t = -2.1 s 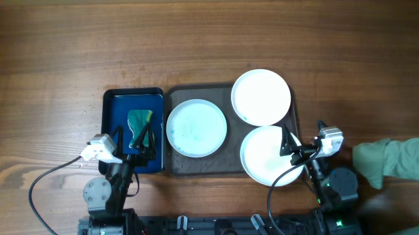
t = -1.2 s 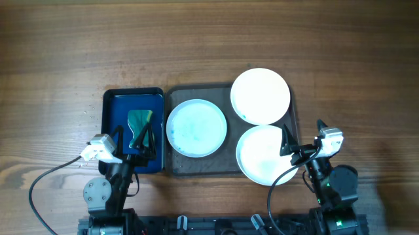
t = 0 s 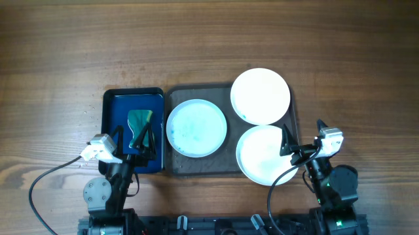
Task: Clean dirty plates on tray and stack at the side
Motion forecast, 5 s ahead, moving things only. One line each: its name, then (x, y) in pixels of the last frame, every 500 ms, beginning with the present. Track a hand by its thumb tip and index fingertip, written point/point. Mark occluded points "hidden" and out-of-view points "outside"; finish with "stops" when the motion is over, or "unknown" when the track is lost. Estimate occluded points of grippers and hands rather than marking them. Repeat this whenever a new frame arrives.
cup of blue paint: hidden (369, 226) (340, 163) (311, 123) (295, 127) (281, 145) (272, 156) (264, 166) (257, 175) (259, 169) (272, 165)
paintbrush: hidden (388, 217) (359, 156) (330, 91) (302, 82) (273, 92) (249, 104) (225, 117) (202, 130) (210, 124) (264, 84)
hand on the left: outside outside (352, 163)/(316, 143) (329, 136)/(293, 118) (314, 138)/(275, 124) (303, 152)/(261, 143) (295, 162)/(252, 155) (287, 169)/(244, 165) (280, 177)/(236, 175) (282, 172)/(238, 169) (293, 170)/(249, 163)
hand on the right: outside (406, 209)/(401, 196) (376, 148)/(368, 143) (342, 74)/(343, 70) (316, 69)/(316, 64) (291, 89)/(286, 85) (267, 102)/(261, 98) (243, 115)/(237, 111) (219, 127)/(213, 123) (228, 122)/(222, 118) (285, 82)/(279, 78)

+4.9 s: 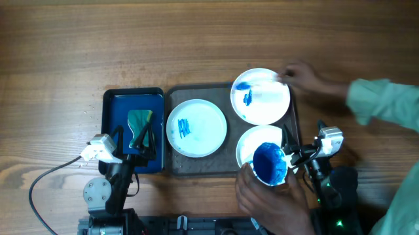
cup of blue paint: (268, 166) (284, 161) (282, 164) (276, 164) (276, 164) (293, 178) (325, 215) hidden hidden hidden hidden
paintbrush: (261, 82) (273, 91) (278, 114) (274, 148) (275, 149) (281, 132) (308, 96) hidden hidden hidden hidden
hand on the left: (290, 170)/(246, 164) (306, 168)/(262, 159) (304, 171)/(259, 162) (299, 169)/(254, 161) (299, 169)/(254, 161) (313, 185)/(270, 177) (342, 234)/(301, 217) outside outside outside outside
hand on the right: (282, 80)/(276, 76) (296, 90)/(291, 86) (299, 106)/(295, 104) (299, 138)/(292, 133) (302, 140)/(295, 138) (306, 129)/(300, 124) (334, 96)/(330, 91) outside outside outside outside

